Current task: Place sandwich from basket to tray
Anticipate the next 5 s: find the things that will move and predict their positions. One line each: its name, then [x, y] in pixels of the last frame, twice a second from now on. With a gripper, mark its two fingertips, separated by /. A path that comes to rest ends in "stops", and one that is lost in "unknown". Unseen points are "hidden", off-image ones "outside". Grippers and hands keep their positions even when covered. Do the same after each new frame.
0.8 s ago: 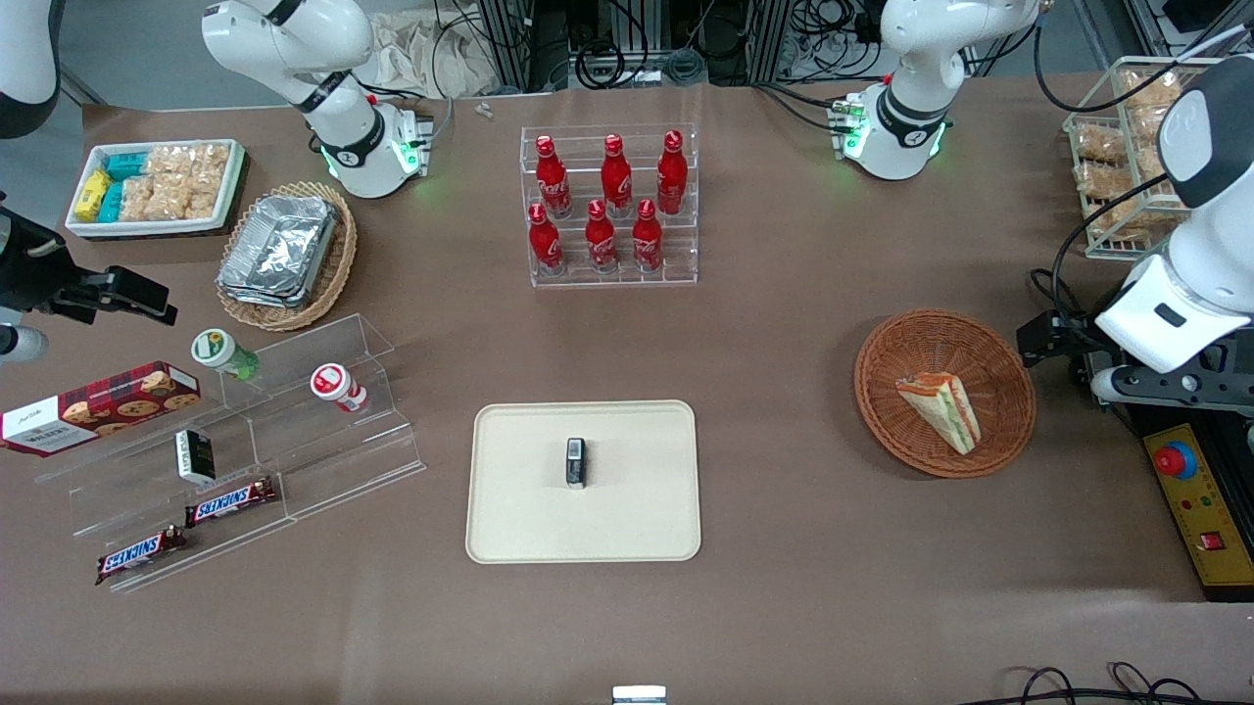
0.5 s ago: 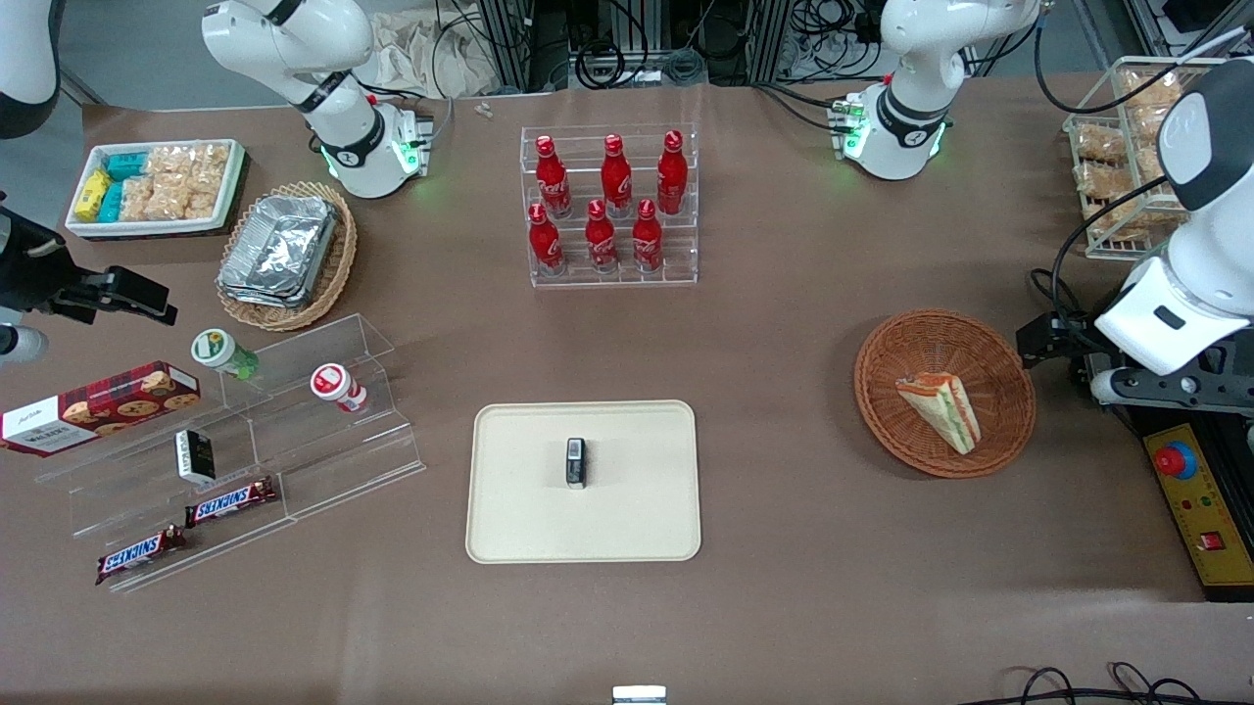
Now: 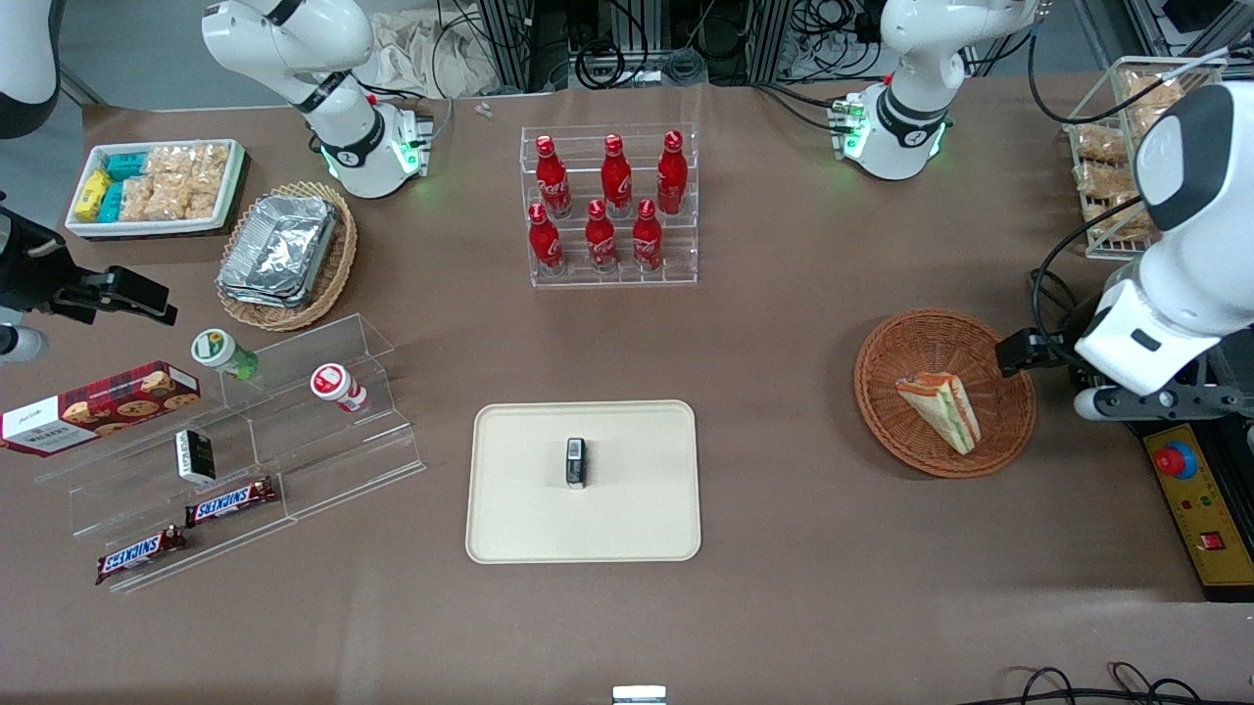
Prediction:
wrapped triangular sandwich: [943, 409] [943, 409] [943, 409] [943, 409] [943, 409] [943, 409] [943, 409] [943, 409] [944, 410] [959, 408] [1005, 370]
gripper: [1005, 371]/[1081, 369] [975, 386]/[1042, 371] [938, 409]/[993, 386] [924, 410]/[971, 383] [928, 404]/[973, 376] [931, 408]/[973, 377] [923, 413]/[961, 381] [921, 411]/[961, 382] [932, 406]/[947, 395] [954, 404]/[962, 397] [1010, 360]/[1021, 354]

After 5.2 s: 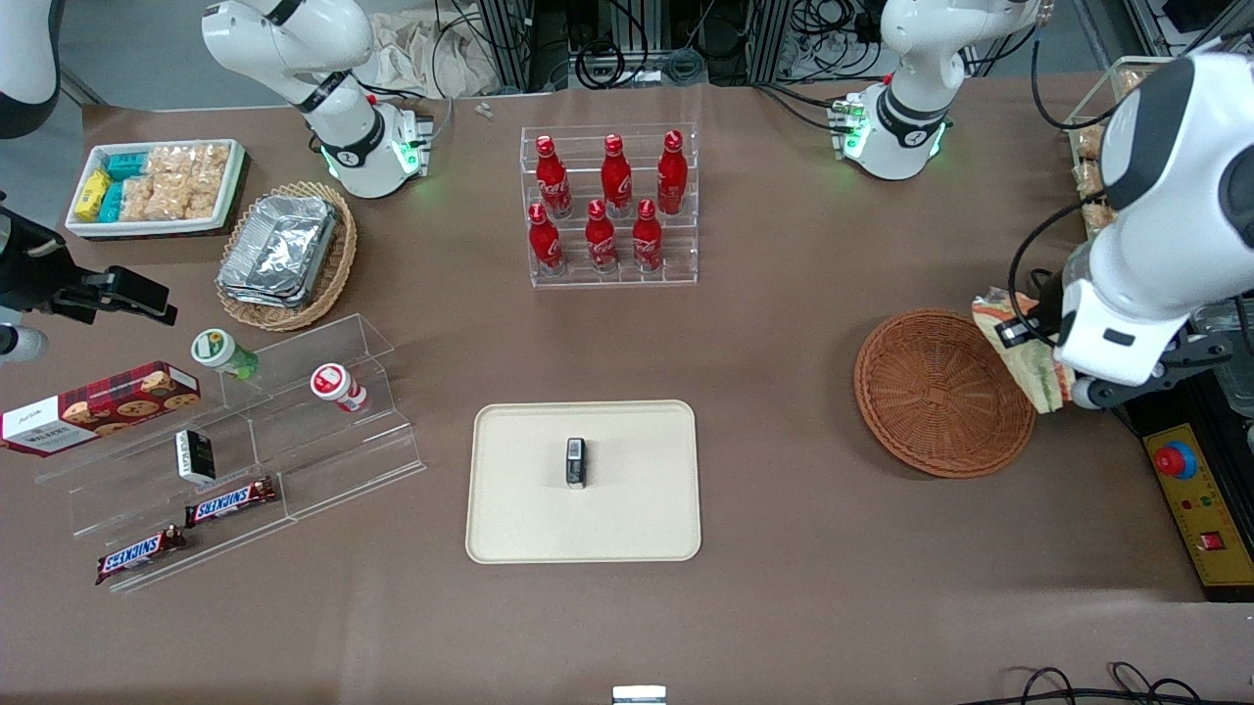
wrapped triangular sandwich: [1025, 349] [872, 352] [807, 394] [743, 435] [678, 476] stops
gripper: [1019, 338]/[1031, 332] [866, 331]/[879, 330] [715, 406]/[725, 407] [687, 434]/[697, 435] [672, 457]/[681, 458] [655, 458]/[692, 460] [668, 445]/[726, 446] [747, 426]/[815, 420] [833, 360]/[902, 357] [930, 309]/[1003, 310] [978, 330]/[1053, 328]

